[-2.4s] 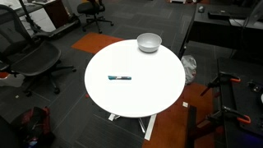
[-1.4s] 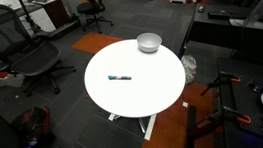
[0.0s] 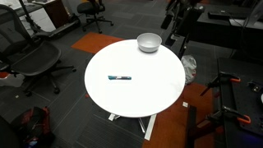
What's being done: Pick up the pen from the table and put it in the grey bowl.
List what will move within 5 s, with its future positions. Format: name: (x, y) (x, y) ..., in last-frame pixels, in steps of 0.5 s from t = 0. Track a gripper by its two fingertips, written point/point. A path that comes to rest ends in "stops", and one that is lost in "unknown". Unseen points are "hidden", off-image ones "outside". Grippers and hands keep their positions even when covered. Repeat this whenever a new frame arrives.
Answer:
gripper: (163, 28)/(167, 44) (149, 41)/(152, 56) (139, 51)/(141, 66) (133, 56)/(133, 69) (129, 57)/(129, 69) (126, 61)/(126, 73) (122, 63)/(123, 75) (121, 66)/(121, 78) (120, 68)/(119, 80) (120, 70)/(119, 81) (120, 76)/(119, 81)

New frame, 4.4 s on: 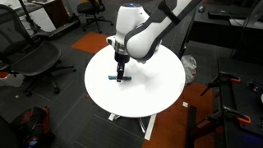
teal marker pen: (120, 78) (119, 78) (119, 78) (115, 65) (117, 49) (128, 34) (141, 23) (149, 19) (150, 24) (150, 29) (149, 35)
gripper: (120, 70)/(119, 81) (120, 75)/(119, 81) (119, 77)/(119, 80) (114, 68)/(114, 70) (116, 48)/(115, 50) (129, 33)/(128, 35) (141, 22)/(140, 24) (149, 18)/(147, 20) (151, 22)/(149, 24) (151, 29)/(149, 30) (150, 33)/(149, 34)

